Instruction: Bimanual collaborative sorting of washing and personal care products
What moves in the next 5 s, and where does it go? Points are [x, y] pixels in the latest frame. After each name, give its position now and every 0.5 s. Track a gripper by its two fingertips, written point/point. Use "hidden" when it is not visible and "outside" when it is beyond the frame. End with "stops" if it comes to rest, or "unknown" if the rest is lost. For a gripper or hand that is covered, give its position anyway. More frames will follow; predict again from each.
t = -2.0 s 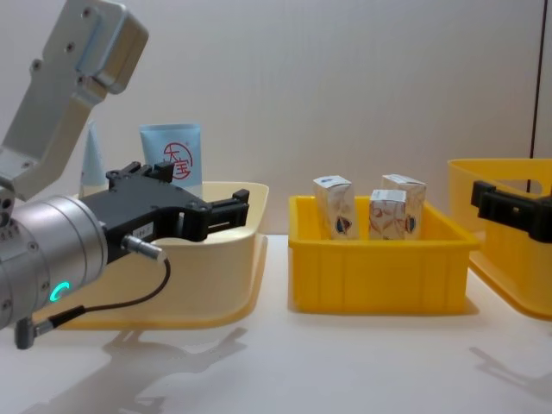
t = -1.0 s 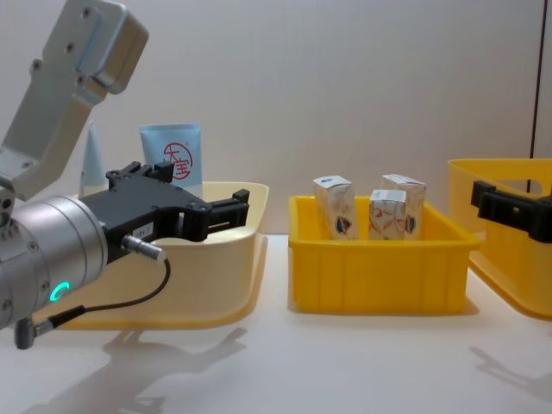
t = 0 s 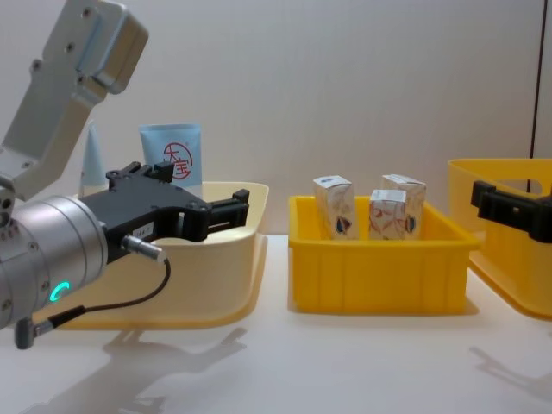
blue and white facial cleanser tube: [176, 204] [176, 204] [176, 204] [176, 204] [175, 204] [174, 203] [173, 203] [167, 176] [160, 143] [163, 114] [205, 105]
left gripper: [167, 172]/[243, 203] [146, 167]/[222, 193] [128, 167]/[201, 184] [129, 178]/[194, 188] [138, 187]/[190, 193] [146, 190]/[183, 195] [154, 194]/[176, 197] [148, 164]/[168, 166] [139, 125]/[158, 127] [138, 92]/[159, 93] [175, 81]/[197, 80]

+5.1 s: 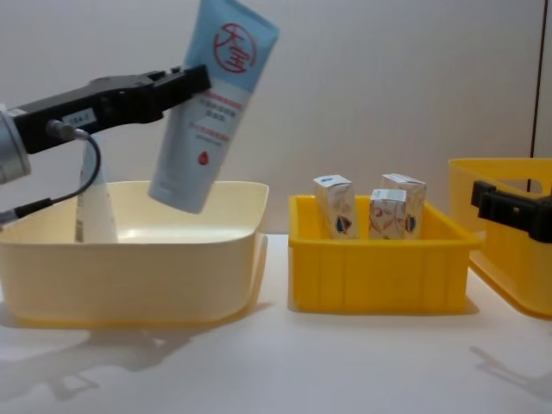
blue and white facial cleanser tube: [214, 103] [281, 105] [309, 102] [320, 100] [323, 99] [324, 99] [324, 99] [324, 99] [325, 98] [324, 98] [343, 95]
left gripper: [182, 78]/[204, 78] [247, 81]/[270, 80] [274, 77]/[297, 75] [284, 73]/[308, 73] [287, 72]/[311, 72] [288, 72]/[312, 72] [288, 72]/[312, 72] [288, 72]/[312, 72] [288, 72]/[312, 72] [287, 71]/[318, 73] [286, 68]/[329, 74]
right gripper: [478, 194]/[550, 191] [478, 194]/[550, 191] [467, 188]/[543, 184] [429, 175]/[503, 171] [378, 171]/[448, 169] [338, 175]/[406, 174] [302, 170]/[368, 171] [267, 159]/[332, 164] [258, 156]/[291, 159] [258, 156]/[279, 158] [278, 152]/[298, 154]

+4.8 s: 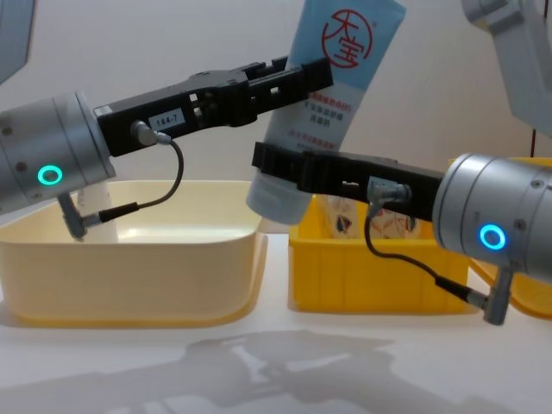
blue and white facial cleanser tube: [323, 99] [372, 90] [443, 65] [514, 41] hidden hidden hidden hidden hidden hidden hidden
left gripper: [286, 69]/[327, 73] [285, 66]/[333, 74] [285, 66]/[333, 74] [285, 66]/[333, 74] [285, 66]/[333, 74] [285, 66]/[333, 74] [285, 66]/[333, 74] [285, 66]/[333, 74] [284, 68]/[333, 76] [283, 72]/[333, 81] [282, 77]/[333, 86]
right gripper: [259, 156]/[279, 158] [306, 146]/[328, 148] [387, 120]/[410, 122] [467, 94]/[493, 97] [538, 90]/[544, 93] outside outside outside outside outside outside

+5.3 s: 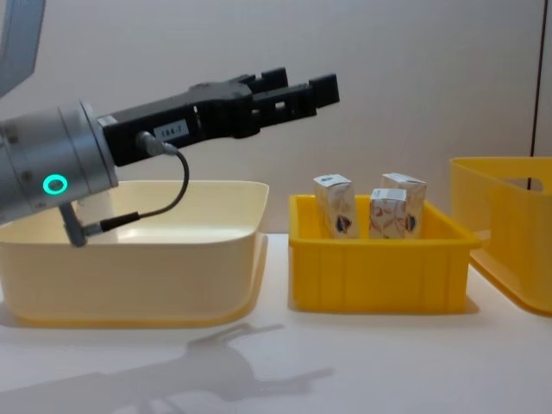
left gripper: [281, 79]/[333, 89] [263, 113]/[321, 128] [245, 147]/[309, 167] [213, 161]/[283, 185] [180, 172]/[254, 201] [171, 172]/[246, 202] stops
right gripper: outside outside [505, 161]/[550, 158] [489, 180]/[550, 176] [477, 194]/[550, 191] [451, 181]/[527, 173] [418, 168]/[492, 161] [389, 165]/[461, 160] [369, 179]/[438, 174] [357, 194]/[426, 190] [347, 207]/[417, 205]

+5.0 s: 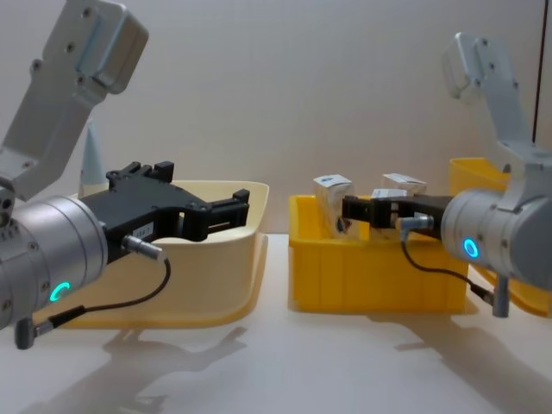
white soap box with pink pattern: [387, 235] [387, 235] [388, 226] [390, 208] [424, 139] [506, 79] hidden hidden hidden hidden hidden
right gripper: [347, 207]/[417, 204] [353, 207]/[413, 205] [362, 198]/[408, 197] [371, 180]/[405, 181] [410, 105]/[443, 107] [501, 37]/[514, 41] outside outside outside outside [542, 134]/[550, 135]

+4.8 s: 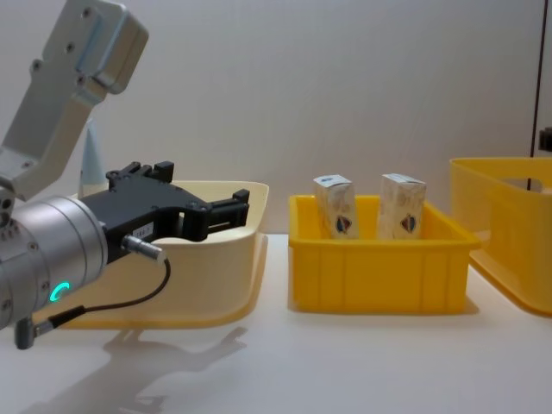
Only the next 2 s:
right gripper: [544, 140]/[550, 141] [536, 123]/[550, 122] [531, 104]/[550, 104] [517, 128]/[550, 126] [491, 170]/[550, 167]

